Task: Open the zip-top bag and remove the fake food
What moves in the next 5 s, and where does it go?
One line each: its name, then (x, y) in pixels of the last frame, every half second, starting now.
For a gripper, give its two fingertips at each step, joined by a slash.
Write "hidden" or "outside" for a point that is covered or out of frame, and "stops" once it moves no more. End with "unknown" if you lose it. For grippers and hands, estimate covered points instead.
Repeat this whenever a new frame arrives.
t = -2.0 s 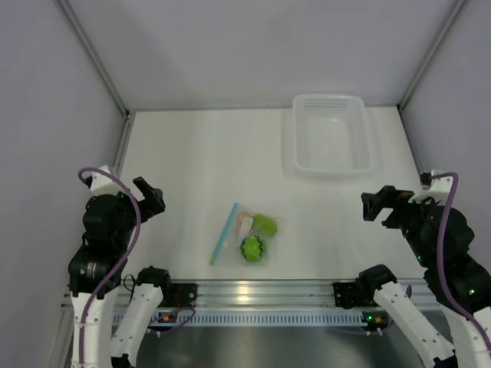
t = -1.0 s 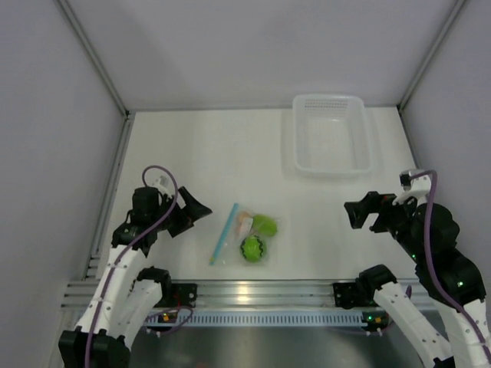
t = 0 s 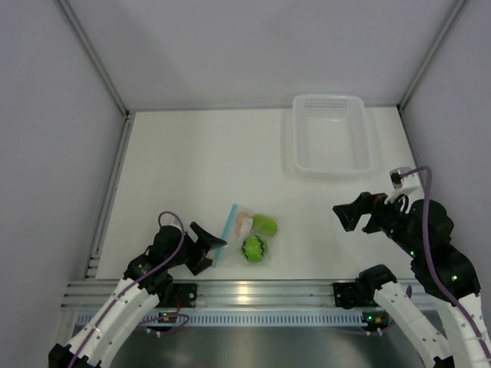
clear zip-top bag with blue seal: (246, 236) (248, 236) (254, 233) (260, 230) (262, 226) (260, 213) (237, 195) (236, 182) (223, 195) (225, 200) (231, 198)
striped toy watermelon: (255, 248) (258, 247) (263, 244) (269, 241) (273, 237) (270, 229) (243, 210) (246, 192) (231, 209) (231, 215) (239, 215)
light green toy vegetable: (265, 225) (267, 224) (272, 223) (277, 221) (278, 217) (271, 210) (240, 202) (239, 187) (220, 205) (218, 211) (230, 210)
small tan toy onion: (242, 218) (244, 217) (249, 214) (255, 213) (258, 208) (256, 196) (226, 180) (224, 166) hidden hidden (226, 196)
pinkish toy egg: (242, 229) (244, 229) (250, 226) (256, 223) (258, 219) (258, 207) (230, 189) (233, 175) hidden hidden (231, 204)
robot's left gripper: (213, 262)/(225, 243) (216, 256)/(222, 246) (224, 245)/(227, 240) (231, 243)/(233, 239) (237, 236)/(237, 236) (241, 219)/(241, 219) (224, 181)/(224, 181) (223, 175)/(223, 175) (227, 176)/(227, 176) (232, 181)/(232, 181) (237, 184)/(237, 184)
robot's right gripper: (335, 206)/(361, 202) (333, 207)/(358, 202) (332, 207)/(357, 202) (331, 206)/(356, 202) (331, 206)/(356, 202) (318, 210)/(339, 203) (288, 220)/(302, 204) (254, 216)/(269, 194) (244, 211)/(256, 192) (241, 201)/(249, 189) (245, 194)/(245, 194)

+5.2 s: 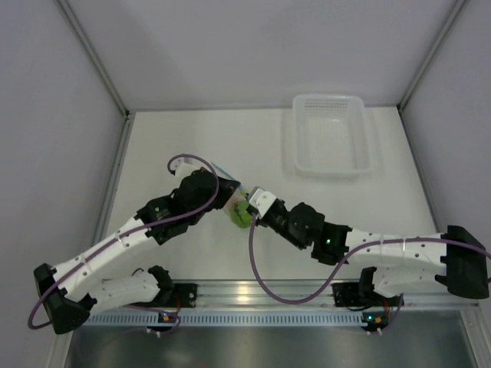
clear zip-top bag with blue seal: (234, 197) (240, 196) (246, 220) (279, 221) (279, 244) (278, 241) (277, 239) (277, 242) (285, 235) (301, 234) (312, 225)
striped toy watermelon: (243, 214) (252, 210) (260, 231) (295, 226) (294, 251) (298, 247) (297, 243) (298, 246) (307, 235) (322, 234) (335, 222)
light green toy vegetable: (236, 209) (244, 207) (241, 237) (284, 229) (281, 260) (284, 253) (285, 247) (286, 253) (295, 242) (309, 247) (320, 233)
small tan toy onion: (226, 196) hidden (228, 218) (266, 221) (257, 246) (259, 242) (259, 241) (259, 245) (267, 239) (280, 244) (291, 234)
pinkish toy egg: (231, 204) (238, 201) (238, 226) (276, 223) (270, 251) (273, 246) (274, 244) (274, 249) (283, 241) (298, 245) (310, 233)
robot's left gripper: (237, 183)/(237, 183) (236, 183)/(238, 181) (224, 182)/(241, 172) (252, 189)/(261, 213) (277, 203)/(277, 232) (282, 217)/(280, 229) (282, 220)/(282, 224) (282, 222)/(282, 222) (278, 225)/(278, 225) (268, 236)/(268, 236) (266, 235)/(266, 236)
robot's right gripper: (245, 194)/(245, 194) (248, 195)/(248, 194) (256, 193)/(256, 192) (272, 211)/(272, 211) (282, 219)/(282, 219) (285, 220)/(285, 220) (283, 223)/(283, 222) (283, 222)/(284, 222) (294, 215)/(294, 215) (312, 204)/(312, 204) (327, 197)/(327, 197)

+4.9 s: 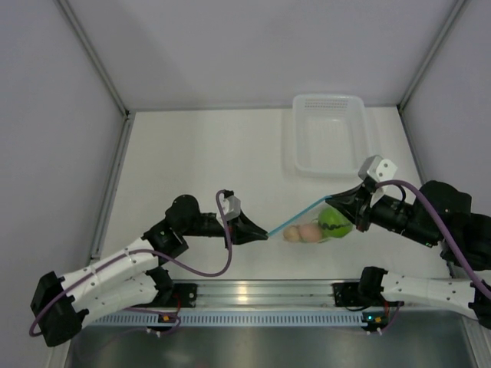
clear zip-top bag with blue seal: (312, 225) (306, 230) (298, 240) (298, 245) (298, 247) (297, 249) (297, 248) (295, 248) stops
striped toy watermelon: (335, 222) (328, 230) (315, 246) (316, 249) (316, 253) (314, 257) (314, 253) (316, 251) stops
light green toy vegetable: (321, 233) (313, 240) (300, 251) (302, 253) (301, 256) (298, 258) (299, 257) stops
small tan toy onion: (292, 234) (286, 234) (274, 239) (272, 246) (273, 247) (271, 248) (270, 250) (272, 253) (270, 252) stops
pinkish toy egg: (310, 232) (302, 236) (288, 245) (289, 250) stops
robot's left gripper: (267, 235)/(267, 236) (267, 222)/(267, 250) (268, 206)/(270, 237) (273, 192)/(279, 220) (279, 205)/(279, 230) (282, 214)/(282, 234) (276, 210)/(276, 234) (279, 214)/(280, 234) (277, 210)/(278, 230) (277, 211)/(278, 230) (281, 220)/(281, 235)
robot's right gripper: (327, 196)/(327, 196) (317, 203)/(317, 203) (312, 218)/(312, 218) (309, 228)/(309, 228) (309, 228)/(309, 228) (307, 229)/(307, 229) (307, 230)/(307, 229) (308, 231)/(308, 231) (307, 230)/(307, 230) stops

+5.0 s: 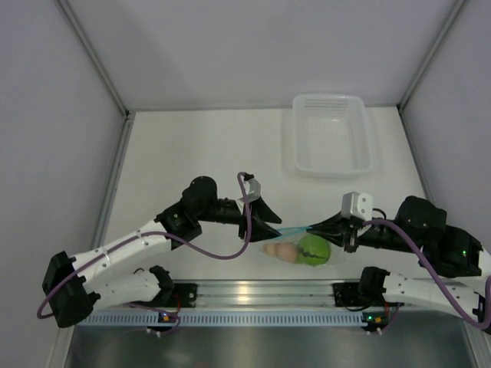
clear zip-top bag with blue seal: (295, 245) (291, 239) (280, 221) (263, 207) (247, 205) (252, 211) (259, 215) (261, 214) (261, 217) (258, 219) (253, 219)
striped toy watermelon: (314, 249) (308, 243) (298, 221) (272, 204) (249, 199) (254, 203) (258, 204) (260, 205) (262, 206) (261, 208) (255, 208)
light green toy vegetable: (299, 253) (291, 245) (276, 221) (255, 215) (240, 217) (245, 223) (251, 229) (253, 232) (252, 234) (249, 234) (246, 234)
small tan toy onion: (270, 248) (267, 240) (262, 226) (250, 223) (240, 224) (249, 228) (259, 229) (262, 230) (261, 233) (259, 235) hidden
pinkish toy egg: (288, 252) (283, 246) (277, 230) (261, 219) (248, 215) (256, 222) (263, 225) (264, 223) (263, 225) (261, 227) hidden
robot's left gripper: (282, 222)/(282, 235) (283, 234)/(283, 234) (280, 210)/(280, 210) (257, 189)/(257, 189) (241, 196)/(241, 196) (243, 198)/(243, 198) (242, 200)/(242, 200) (253, 202)/(253, 202) (254, 203)/(254, 203) (252, 205)/(252, 205) (248, 210)/(248, 210)
robot's right gripper: (306, 227)/(306, 227) (301, 227)/(302, 227) (299, 220)/(314, 197) (284, 215)/(306, 200) (264, 209)/(282, 207) (267, 208)/(268, 208) (285, 211)/(289, 211) (278, 205)/(295, 202) (266, 214)/(274, 210) (261, 235)/(270, 231) (251, 235)/(261, 232)

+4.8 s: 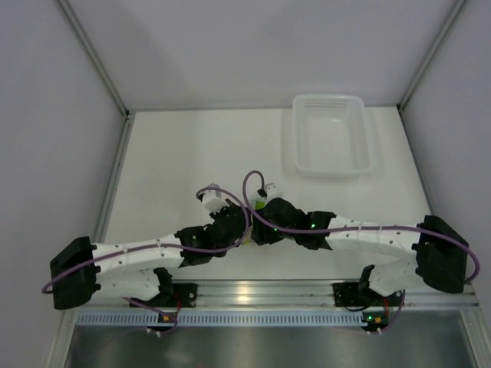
clear zip-top bag with blue seal: (255, 219) (248, 219) (243, 216) (241, 215) (243, 218) (245, 219) (246, 220) (246, 221) (246, 221) (250, 220) (259, 215)
striped toy watermelon: (258, 209) (250, 205) (246, 200) (241, 198) (244, 202) (246, 204) (246, 205) (247, 205) (247, 205) (249, 205) (260, 202)
light green toy vegetable: (246, 234) hidden (229, 214) (227, 214) (227, 215) (228, 215) (228, 215) (229, 216) (229, 216) hidden (252, 222)
small tan toy onion: hidden hidden hidden hidden hidden hidden (273, 195) hidden (325, 149) (327, 149) (328, 148)
pinkish toy egg: hidden hidden hidden hidden hidden (247, 227) (248, 228) (248, 229) (249, 229) (251, 226) (262, 222)
robot's left gripper: (249, 209)/(249, 209) (243, 211)/(243, 211) (241, 214)/(241, 214) (237, 216)/(237, 216) (239, 216)/(239, 216) (239, 215)/(239, 215) (240, 217)/(240, 217) (242, 218)/(242, 218) (242, 219)/(242, 219) (244, 215)/(244, 215) (252, 201)/(252, 201)
robot's right gripper: (252, 236)/(262, 232) (246, 238)/(258, 235) (245, 235)/(258, 232) (244, 232)/(254, 229) (242, 230)/(252, 226) (245, 226)/(256, 222) (280, 188)/(291, 185) (321, 147)/(332, 147) (320, 136)/(335, 136) (319, 141)/(337, 141) (295, 185)/(307, 182)

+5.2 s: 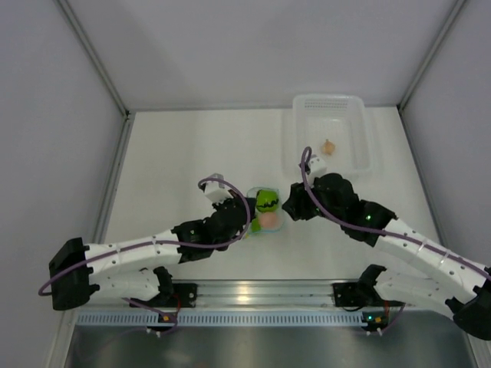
clear zip-top bag with blue seal: (262, 212) (262, 216) (262, 216) (260, 216) (254, 217) (251, 217) stops
striped toy watermelon: (266, 201) (259, 205) (259, 205) (258, 204) (252, 202) (247, 202) (243, 202) stops
light green toy vegetable: (252, 222) hidden hidden hidden (238, 212) (236, 211) stops
pinkish toy egg: (268, 220) (264, 224) (263, 225) hidden hidden hidden hidden (260, 208) (271, 201) hidden hidden
robot's left gripper: (254, 199)/(254, 199) (258, 205)/(258, 205) (258, 205)/(258, 205) (256, 207)/(256, 207) (251, 212)/(251, 212) (247, 215)/(247, 215) stops
robot's right gripper: (284, 205)/(294, 200) (273, 218)/(281, 214) (263, 218)/(272, 215) (257, 220)/(269, 218) (253, 225)/(267, 223) (250, 221)/(262, 219) (251, 216)/(263, 214) (255, 216)/(266, 213) (287, 181)/(300, 180) (314, 145)/(326, 146) (312, 148)/(325, 148)

